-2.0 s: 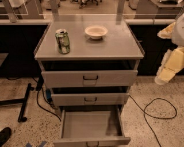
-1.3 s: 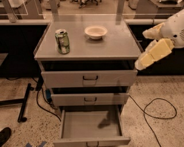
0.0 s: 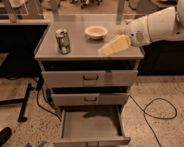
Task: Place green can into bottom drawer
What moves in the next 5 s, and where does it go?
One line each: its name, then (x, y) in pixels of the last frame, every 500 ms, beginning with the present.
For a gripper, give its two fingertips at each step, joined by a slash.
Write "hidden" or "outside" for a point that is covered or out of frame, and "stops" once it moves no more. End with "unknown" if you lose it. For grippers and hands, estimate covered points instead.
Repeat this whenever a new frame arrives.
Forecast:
green can: (63, 41) (63, 41) (63, 41) (63, 41) (63, 41) (63, 41) (63, 40) (65, 39) (69, 37) (76, 33) (89, 43)
robot gripper: (100, 53)/(118, 30) (85, 44)/(106, 28) (73, 34)/(91, 23) (60, 33)/(77, 22) (54, 36)/(68, 24) (51, 39)/(63, 26) (52, 39)/(62, 29) (55, 39)/(63, 30) (60, 35)/(66, 28) (66, 32)/(73, 23) (81, 43)/(85, 31)

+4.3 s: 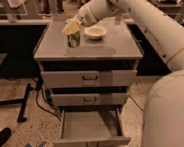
green can: (73, 33) (84, 37) (99, 53) (103, 69) (105, 79) (104, 85) (104, 92) (101, 104) (97, 112) (95, 117) (92, 121)
robot gripper: (63, 32)/(70, 24) (75, 37)/(80, 26) (93, 54)/(95, 40) (98, 71)/(98, 59) (99, 81)/(100, 69) (99, 87)/(100, 76) (99, 93)/(100, 83) (96, 104)/(99, 95) (94, 110)/(97, 104) (91, 115)/(95, 110) (88, 119)/(92, 115)

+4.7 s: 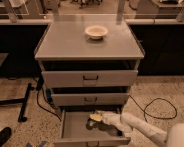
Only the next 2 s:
green can: (94, 119) (90, 123) (89, 124) stops
robot gripper: (91, 116)/(95, 112) (87, 120)/(91, 116) (86, 122)/(90, 118) stops

